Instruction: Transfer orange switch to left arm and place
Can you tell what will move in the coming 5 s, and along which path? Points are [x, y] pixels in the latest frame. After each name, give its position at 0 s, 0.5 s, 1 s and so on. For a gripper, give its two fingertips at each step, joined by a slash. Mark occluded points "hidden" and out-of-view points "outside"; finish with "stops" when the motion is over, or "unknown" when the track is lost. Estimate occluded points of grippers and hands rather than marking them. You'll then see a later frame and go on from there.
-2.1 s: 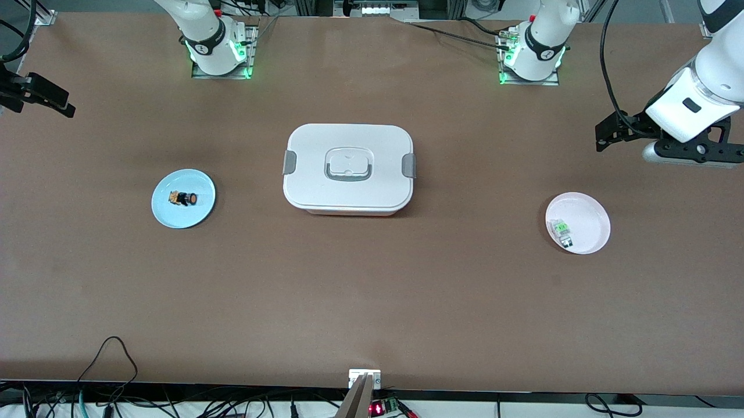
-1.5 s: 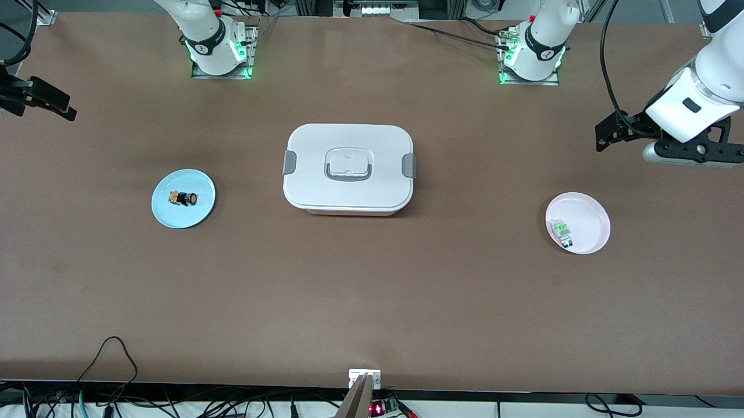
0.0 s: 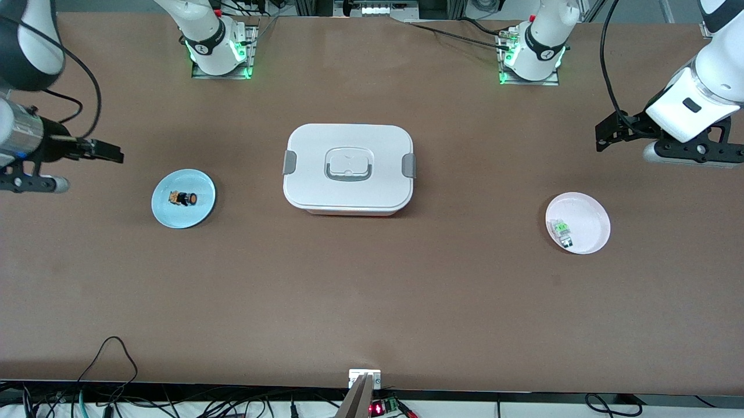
robot's right gripper: [81, 157]/[121, 160] [118, 178]/[153, 180] [145, 192]/[177, 194] [159, 200]/[189, 201] [164, 201]/[193, 201] [167, 200]/[196, 199] [167, 200]/[196, 198] [167, 199]/[195, 198] [169, 199]/[194, 198] [171, 200]/[193, 198] [175, 202]/[197, 199]

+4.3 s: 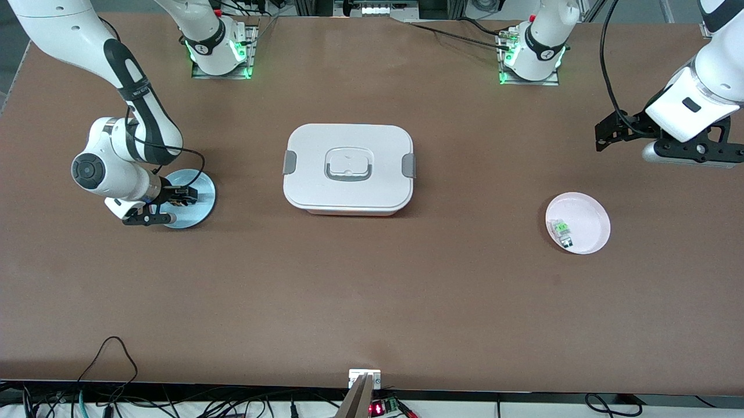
orange and black switch: [183, 199] [183, 199] [183, 199] [180, 199] [178, 199] [179, 200] [181, 198] [208, 191] [237, 180] [270, 169] [313, 157]
robot's left gripper: [599, 147]/[646, 151] [599, 147]/[646, 151] [599, 147]/[646, 151] [599, 147]/[646, 151] [599, 147]/[646, 151] [599, 147]/[646, 151] [598, 147]/[646, 151] [584, 136]/[627, 142] [541, 107]/[573, 118] [493, 120]/[516, 130] [446, 147]/[453, 165]
robot's right gripper: [171, 199]/[193, 198] [172, 201]/[193, 198] [173, 205]/[195, 200] [169, 205]/[192, 200] [163, 204]/[187, 198] [166, 208]/[192, 199] [170, 205]/[193, 191] [201, 203]/[220, 180] [235, 198]/[245, 167] [270, 189]/[276, 155] [319, 174]/[321, 141]

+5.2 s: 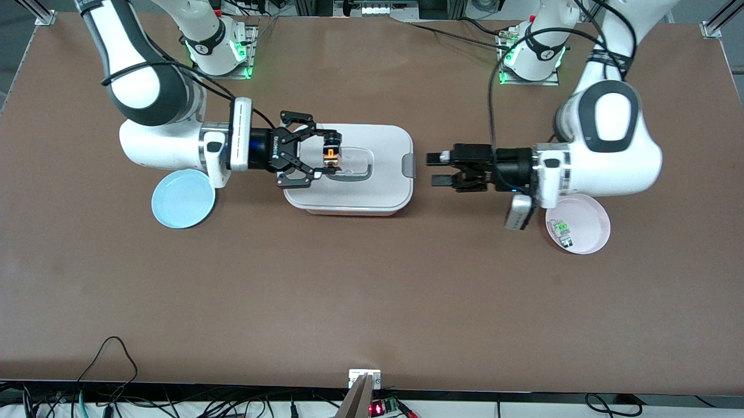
orange and black switch: [332, 152] [360, 151] [372, 152] [372, 152] [372, 152] [372, 152] [375, 153] [381, 156] hidden hidden hidden
robot's left gripper: [430, 159]/[433, 179] [358, 150]/[370, 167] [363, 157]/[373, 171] [373, 154]/[379, 165] [372, 154]/[376, 161] [372, 154]/[376, 161] [373, 154]/[376, 162] [390, 158]/[397, 167] [442, 166]/[450, 176] [488, 176]/[497, 188] [539, 202]/[545, 215]
robot's right gripper: [335, 169]/[336, 136] [369, 165]/[370, 132] [375, 168]/[377, 135] [375, 169]/[377, 136] [375, 169]/[377, 136] [372, 173]/[375, 131] [366, 178]/[371, 132] [312, 197]/[319, 150] [265, 224]/[282, 182] [241, 217]/[267, 191] [209, 193]/[243, 182]

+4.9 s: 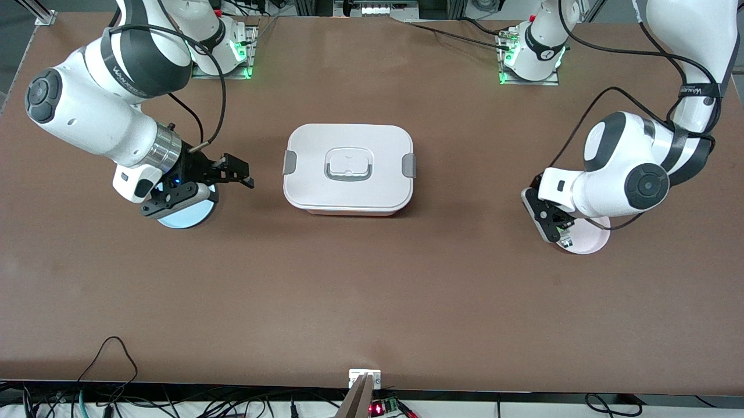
robot's left gripper: [530, 196]/[537, 209] [569, 214]/[572, 228] [587, 219]/[588, 232] [584, 225]/[585, 238] [585, 215]/[587, 237] [602, 199]/[606, 231] [623, 165]/[640, 199] [623, 137]/[665, 159] [605, 154]/[651, 167] [611, 144]/[659, 150] [611, 145]/[659, 150]
robot's right gripper: [218, 200]/[251, 186] [155, 161]/[197, 157] [49, 153]/[101, 159] [12, 160]/[60, 166] [16, 139]/[63, 145] [20, 130]/[67, 135] [24, 123]/[72, 127] [34, 122]/[82, 124] stops

